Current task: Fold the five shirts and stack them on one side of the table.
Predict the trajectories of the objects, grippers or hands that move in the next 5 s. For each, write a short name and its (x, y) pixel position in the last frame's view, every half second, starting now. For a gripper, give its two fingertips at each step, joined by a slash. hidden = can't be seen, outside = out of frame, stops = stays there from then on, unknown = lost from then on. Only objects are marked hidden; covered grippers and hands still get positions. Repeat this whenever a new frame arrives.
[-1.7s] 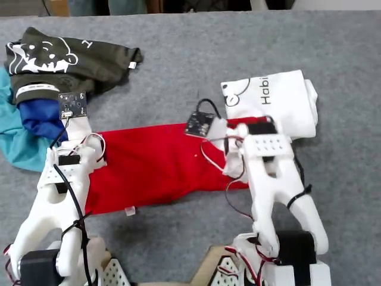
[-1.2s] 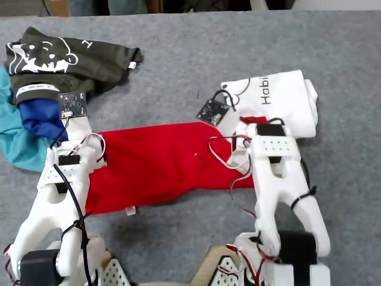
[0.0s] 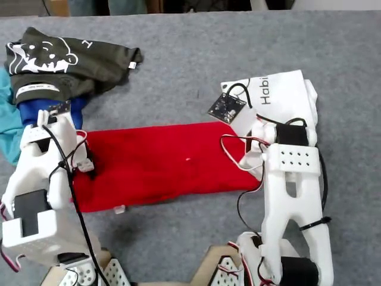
red shirt: (167, 165) (172, 163) (178, 161) (196, 159) (205, 157) stops
left gripper: (81, 178)/(90, 177) (96, 164)/(103, 163) (111, 150)/(117, 150) (177, 149)/(183, 151) (220, 144)/(226, 147) (205, 111)/(226, 116) (146, 114)/(168, 116) (95, 128)/(115, 127) (106, 140)/(122, 140) (110, 145)/(126, 145) (110, 145)/(126, 145)
right gripper: (259, 169)/(264, 164) (278, 126)/(288, 123) (297, 83)/(311, 83) outside outside (361, 90)/(373, 95) (282, 109)/(291, 111) (208, 127)/(214, 124) (232, 117)/(237, 115) (234, 111)/(239, 109) (219, 124)/(224, 122)

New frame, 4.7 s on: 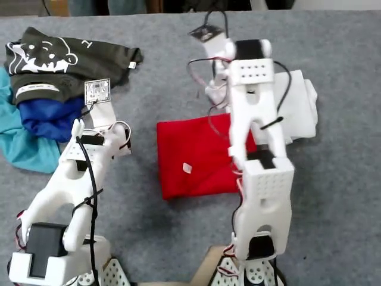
right gripper: (229, 110)/(235, 107) (212, 134)/(217, 132) (215, 142)/(220, 140) (207, 137)/(212, 134) (210, 143)/(215, 140) (210, 143)/(216, 140) (207, 138)/(212, 136) (204, 140)/(209, 137) (213, 130)/(219, 128) (235, 116)/(240, 113) (218, 129)/(223, 127)

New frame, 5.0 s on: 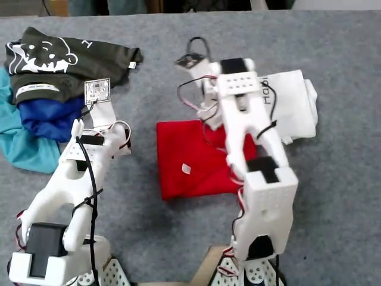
left gripper: (110, 145)/(126, 145) (110, 145)/(126, 145) (110, 145)/(126, 145) (110, 144)/(126, 144) (110, 143)/(126, 143) (110, 143)/(126, 143) (110, 143)/(126, 143) (110, 143)/(126, 143) (110, 143)/(126, 143) (131, 129)/(149, 130) (154, 132)/(166, 134)
right gripper: (218, 129)/(223, 127) (239, 115)/(245, 113) (215, 126)/(220, 123) (204, 139)/(209, 136) (203, 148)/(208, 145) (203, 148)/(208, 145) (203, 148)/(208, 145) (221, 155)/(226, 152) (252, 175)/(257, 172) (258, 180)/(263, 176) (249, 181)/(261, 175)

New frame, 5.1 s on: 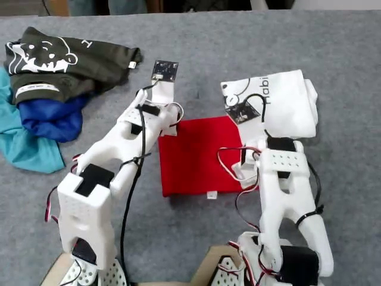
red shirt: (211, 155) (210, 155) (209, 155) (212, 147) (221, 124) (230, 102) (242, 91) (258, 97) (265, 99) stops
left gripper: (159, 134)/(168, 136) (139, 147)/(152, 148) (119, 160)/(135, 160) (107, 168)/(124, 168) (107, 170)/(124, 171) (107, 172)/(124, 173) (105, 170)/(123, 171) (102, 161)/(121, 161) (52, 141)/(75, 133) (32, 156)/(50, 148) (33, 166)/(49, 161)
right gripper: (247, 181)/(260, 175) (242, 181)/(253, 176) (237, 181)/(246, 178) (235, 170)/(243, 168) (239, 142)/(246, 141) (243, 115)/(248, 114) (257, 97)/(262, 97) (288, 94)/(294, 95) (303, 91)/(313, 94) (301, 90)/(312, 93) (299, 90)/(311, 93)

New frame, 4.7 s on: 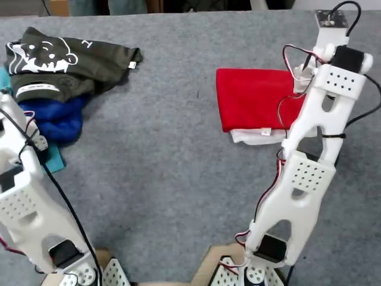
turquoise shirt: (23, 133) (23, 132) (22, 131) (21, 128) (19, 122) (18, 117) (25, 95) (107, 140) (151, 176) (146, 181) (144, 181)
dark green printed shirt: (65, 66) (65, 66) (65, 66) (65, 66) (65, 66) (65, 66) (69, 65) (63, 81) (61, 85) stops
royal blue shirt: (52, 116) (52, 116) (52, 116) (53, 116) (54, 116) (55, 116) (60, 115) (74, 115) (77, 117) stops
left gripper: (30, 163)/(46, 156) (35, 168)/(51, 165) (40, 174)/(56, 174) (41, 171)/(56, 171) (36, 153)/(47, 153) (31, 136)/(39, 134) (31, 96)/(37, 96) (145, 126)/(162, 131) (153, 129)/(186, 145) (42, 145)/(66, 145) (11, 153)/(29, 149)
right gripper: (300, 90)/(311, 93) (299, 90)/(310, 92) (297, 89)/(309, 92) (296, 89)/(308, 92) (296, 88)/(307, 91) (296, 88)/(307, 91) (295, 88)/(306, 91) (290, 87)/(302, 89) (246, 86)/(257, 86) (157, 143)/(168, 137) (143, 154)/(152, 148)

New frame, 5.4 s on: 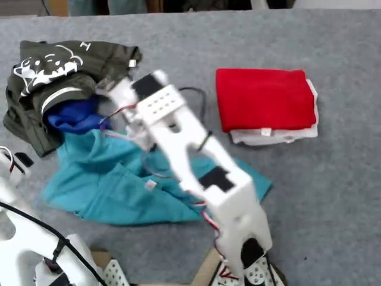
turquoise shirt: (146, 181) (148, 180) (149, 180) (147, 178) (137, 177) (131, 178) (146, 170) (168, 161) (181, 161) (189, 154) (189, 152)
left gripper: (7, 156)/(21, 154) (61, 151)/(82, 148) (108, 161)/(125, 159) (109, 176)/(118, 175) (70, 188)/(76, 187) (42, 201)/(47, 200) (36, 198)/(44, 196) (39, 188)/(56, 184) (98, 170)/(120, 172) (148, 177)/(167, 183) (151, 184)/(164, 188)
right gripper: (149, 151)/(155, 147) (201, 139)/(214, 133) (222, 143)/(237, 136) (210, 146)/(224, 140) (163, 151)/(175, 144) (133, 142)/(142, 136) (168, 120)/(174, 117) (221, 126)/(227, 124) (234, 123)/(240, 121) (232, 101)/(238, 100) (235, 94)/(241, 94)

